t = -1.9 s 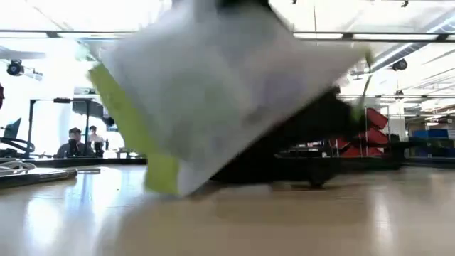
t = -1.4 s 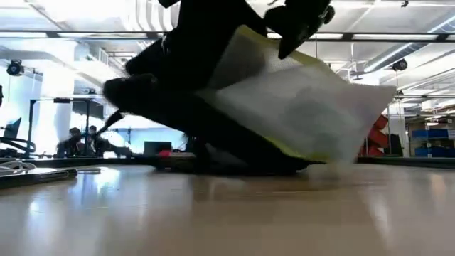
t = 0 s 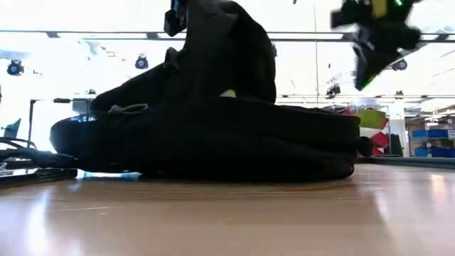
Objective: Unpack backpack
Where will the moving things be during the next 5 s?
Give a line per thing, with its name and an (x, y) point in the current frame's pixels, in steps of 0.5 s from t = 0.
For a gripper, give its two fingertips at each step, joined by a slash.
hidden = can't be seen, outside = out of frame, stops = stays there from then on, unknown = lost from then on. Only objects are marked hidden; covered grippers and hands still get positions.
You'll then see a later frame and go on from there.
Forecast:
black backpack: (210, 117) (202, 119) (201, 121) (227, 121) (236, 120) (237, 119) (235, 115) (237, 116) (232, 113) (225, 109) (224, 109)
translucent pouch with yellow trim: (302, 124) (267, 126) (238, 128) hidden hidden hidden hidden hidden hidden hidden hidden
smartphone in clear case: (32, 178) (32, 178) (32, 178) (32, 178) (32, 178) (32, 178) (31, 178) (31, 178) (31, 178) (68, 183) (230, 193)
coiled white cable: (1, 168) (1, 168) (1, 168) (1, 168) (1, 168) (2, 168) (10, 167) (14, 168) stops
left gripper: (200, 14)/(205, 14) (208, 25)/(214, 25) (216, 31)/(222, 30) (218, 18)/(224, 18) (224, 14)/(230, 14) (227, 12)/(232, 12) (216, 13)/(222, 13) (205, 31)/(211, 31) (196, 43)/(201, 43) (189, 48)/(195, 47) (187, 48)/(193, 47)
right gripper: (358, 90)/(362, 88) (295, 111)/(301, 111) (256, 129)/(263, 131) (312, 136)/(319, 136) (298, 126)/(305, 127) (297, 128)/(306, 129) (273, 119)/(282, 121) (136, 62)/(154, 78) (30, 112)/(43, 124) (67, 172)/(75, 170) (265, 159)/(273, 155)

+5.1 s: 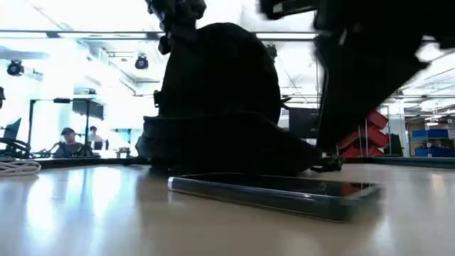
black backpack: (224, 109) (224, 109) (224, 109) (223, 110) (220, 112) (219, 112) stops
smartphone in clear case: (276, 195) (289, 197) (279, 196) (346, 185) (341, 184) (332, 183) (327, 182) stops
left gripper: (187, 48)/(193, 47) (187, 48)/(193, 47) (186, 48)/(192, 47) (184, 50)/(190, 48) (181, 53)/(186, 52) (181, 53)/(186, 52) (180, 54)/(186, 53) (180, 55)/(185, 54) stops
right gripper: (316, 152)/(324, 150) (311, 97)/(328, 137) (264, 177)/(283, 187) (342, 128)/(341, 153) (331, 164)/(350, 177) (315, 169)/(339, 182) (307, 172)/(331, 186) (305, 174)/(326, 189) stops

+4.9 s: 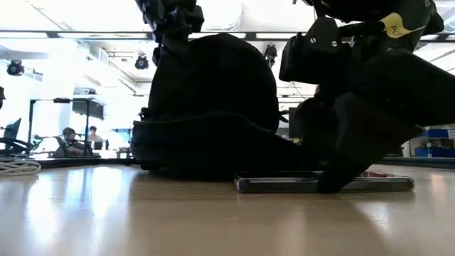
left gripper: (178, 58)/(184, 57) (178, 58)/(184, 57) (178, 58)/(184, 57) (179, 58)/(185, 56) (180, 57)/(186, 56) (181, 56)/(187, 55) (180, 52)/(186, 51) (179, 47)/(185, 46) (170, 48)/(181, 46) (121, 54)/(131, 52) (59, 75)/(62, 71)
right gripper: (304, 176)/(324, 192) (304, 176)/(324, 192) (304, 169)/(330, 187) (282, 155)/(308, 171) (246, 137)/(266, 148) (210, 119)/(225, 125) (213, 107)/(228, 113) (226, 97)/(241, 103) (218, 92)/(230, 97) (209, 92)/(218, 96) (210, 94)/(216, 97)

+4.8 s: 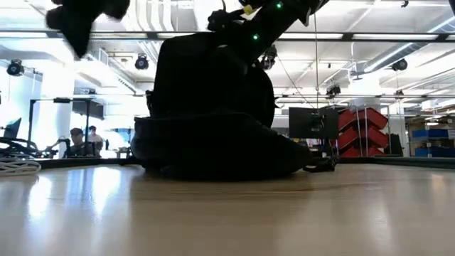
coiled white cable: (15, 168) (15, 168) (15, 168) (17, 168) (85, 131) (172, 79) (196, 89) (219, 102) (235, 121) (244, 123) (247, 124)
left gripper: (78, 58)/(82, 57) (29, 100)/(31, 92) (0, 137)/(0, 129) (0, 165)/(1, 164) (58, 104)/(65, 102) (150, 22)/(156, 22) (173, 59)/(180, 58) (191, 87)/(200, 84) (185, 71)/(200, 65) (169, 38)/(179, 30) (169, 39)/(211, 41)
right gripper: (210, 94)/(216, 97) (210, 94)/(216, 97) (210, 94)/(216, 97) (210, 94)/(216, 97) (214, 94)/(220, 97) (221, 93)/(228, 96) (233, 90)/(239, 92) (244, 84)/(250, 86) (255, 67)/(262, 69) (273, 56)/(281, 58) (304, 78)/(323, 80)

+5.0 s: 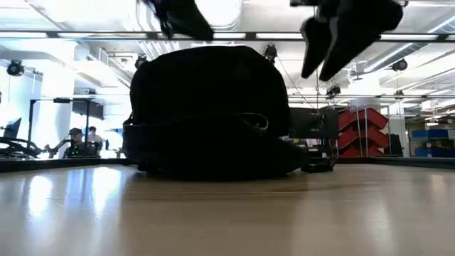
black backpack: (212, 115) (222, 121) (232, 127) (242, 132) (277, 139) (309, 139) (340, 137) (351, 135) (322, 137) (284, 140) (276, 141)
left gripper: (169, 39)/(211, 41) (170, 70)/(200, 70) (171, 102)/(188, 100) (171, 133)/(176, 129) (176, 133)/(181, 129) (197, 142)/(202, 139) (222, 154)/(227, 150) (226, 162)/(232, 158) (203, 163)/(208, 159) (185, 164)/(191, 159) (180, 164)/(186, 159)
right gripper: (304, 78)/(323, 80) (290, 74)/(304, 77) (275, 70)/(286, 73) (260, 67)/(267, 70) (263, 120)/(271, 121) (272, 132)/(281, 133) (283, 134)/(293, 135) (270, 131)/(279, 133) (241, 135)/(248, 136) (240, 158)/(249, 159) (234, 137)/(241, 140)

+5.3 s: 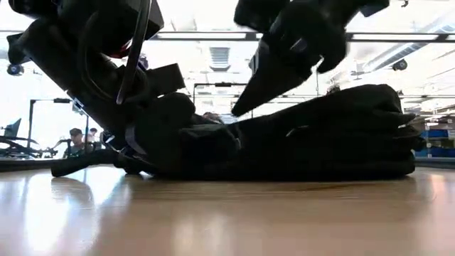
black backpack: (276, 141) (276, 141) (276, 141) (273, 140) (269, 139) (263, 129) (252, 123) (241, 137) (206, 146) (153, 144) (151, 144)
left gripper: (180, 164)/(186, 159) (180, 164)/(186, 159) (179, 164)/(184, 159) (172, 165)/(178, 161) (165, 166)/(171, 162) (130, 168)/(136, 164) (150, 81)/(157, 79) (183, 132)/(206, 120) (156, 162)/(186, 147) (105, 109)/(112, 107) (162, 85)/(168, 82)
right gripper: (232, 113)/(237, 117) (245, 124)/(251, 129) (242, 143)/(247, 155) (256, 131)/(261, 139) (276, 110)/(280, 114) (385, 68)/(390, 70) (342, 39)/(347, 43) (363, 73)/(368, 76) (371, 94)/(377, 96) (331, 67)/(336, 70) (248, 132)/(254, 135)

